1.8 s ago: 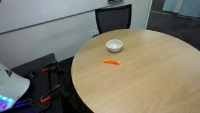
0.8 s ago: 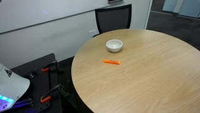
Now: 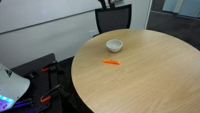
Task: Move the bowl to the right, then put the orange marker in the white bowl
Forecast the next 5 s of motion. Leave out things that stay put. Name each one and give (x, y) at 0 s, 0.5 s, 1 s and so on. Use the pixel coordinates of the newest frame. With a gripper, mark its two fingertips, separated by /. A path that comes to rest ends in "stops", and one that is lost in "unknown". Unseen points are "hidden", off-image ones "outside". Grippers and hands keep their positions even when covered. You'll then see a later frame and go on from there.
gripper: (113, 9)/(105, 9) (116, 24)/(108, 21) (119, 32)/(110, 28) (120, 39)/(112, 35) (121, 44)/(114, 39) (122, 47)/(115, 41) (123, 47)/(116, 42) (122, 48)/(115, 43) (121, 50)/(117, 47) (121, 49)/(120, 48) (123, 50)/(122, 49)

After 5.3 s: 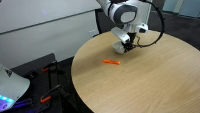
white bowl: (121, 47) (127, 51) (133, 56) (137, 58) stops
gripper: (126, 52)/(125, 51) (131, 57)/(130, 56) (136, 64)/(136, 63) (140, 69)/(138, 65) (143, 66)/(140, 60) (139, 59)/(133, 48) (120, 51)/(118, 41) (104, 52)/(107, 44) (101, 55)/(106, 48) (107, 59)/(110, 51) (108, 62)/(111, 54)

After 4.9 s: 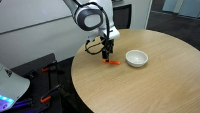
orange marker: (112, 62) (112, 62) (112, 62) (112, 62) (112, 63) (112, 63) (112, 63) (112, 63) (113, 63) (115, 61) (117, 58)
gripper: (108, 61)/(111, 53) (108, 64)/(111, 56) (111, 64)/(113, 57) (114, 65)/(116, 57) (115, 65)/(116, 60) (115, 63)/(116, 62) (115, 64)/(116, 61) (114, 65)/(115, 62) (116, 64)/(116, 62) (119, 63)/(119, 61) (121, 60)/(122, 58)

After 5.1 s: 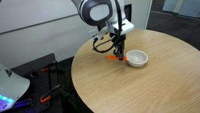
orange marker: (117, 58) (121, 57) (124, 57) (128, 58) (134, 59) (140, 59) (141, 56) (141, 56) (140, 56) (139, 57) (140, 58)
gripper: (121, 60)/(122, 58) (124, 59)/(125, 57) (129, 58)/(130, 56) (135, 59)/(135, 56) (137, 62)/(138, 60) (145, 61)/(146, 59) (145, 58)/(146, 56) (145, 58)/(145, 56) (145, 58)/(145, 56) (143, 58)/(144, 54) (146, 58)/(147, 49)

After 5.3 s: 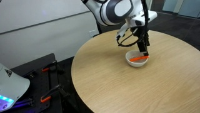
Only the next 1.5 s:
gripper: (147, 55)/(148, 46) (141, 45)/(142, 36) (132, 35)/(129, 28) (128, 32)/(124, 25)

